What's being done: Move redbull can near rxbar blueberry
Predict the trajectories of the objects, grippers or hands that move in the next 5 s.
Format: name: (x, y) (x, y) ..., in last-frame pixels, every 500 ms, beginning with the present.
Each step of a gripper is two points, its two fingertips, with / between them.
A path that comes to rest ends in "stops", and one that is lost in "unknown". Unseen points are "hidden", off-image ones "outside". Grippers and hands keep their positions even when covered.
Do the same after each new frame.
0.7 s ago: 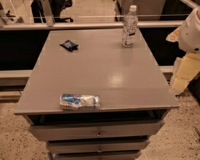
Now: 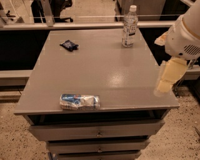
silver and blue Red Bull can: (80, 102) (80, 102) (80, 102) (80, 102) (80, 102) (80, 102) (83, 97) (93, 85) (98, 76) (96, 69) (93, 58)
robot gripper: (158, 94)/(156, 42) (134, 103)/(136, 53) (111, 111)/(116, 63) (99, 116)/(106, 69) (91, 120)/(99, 73) (88, 114)/(93, 85) (90, 106)/(93, 88) (100, 94)/(102, 80) (105, 84)/(108, 71) (103, 77)/(105, 64) (99, 66)/(102, 55)

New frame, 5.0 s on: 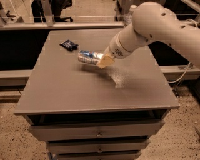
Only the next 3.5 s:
silver and blue Red Bull can: (93, 58) (87, 54) (84, 52) (83, 51) stops
robot gripper: (99, 66)/(102, 55) (92, 62)/(95, 51) (89, 59)/(92, 49) (88, 58)/(91, 48) (87, 60)/(92, 46) (86, 62)/(94, 44) (86, 65)/(96, 41) (95, 61)/(110, 32)

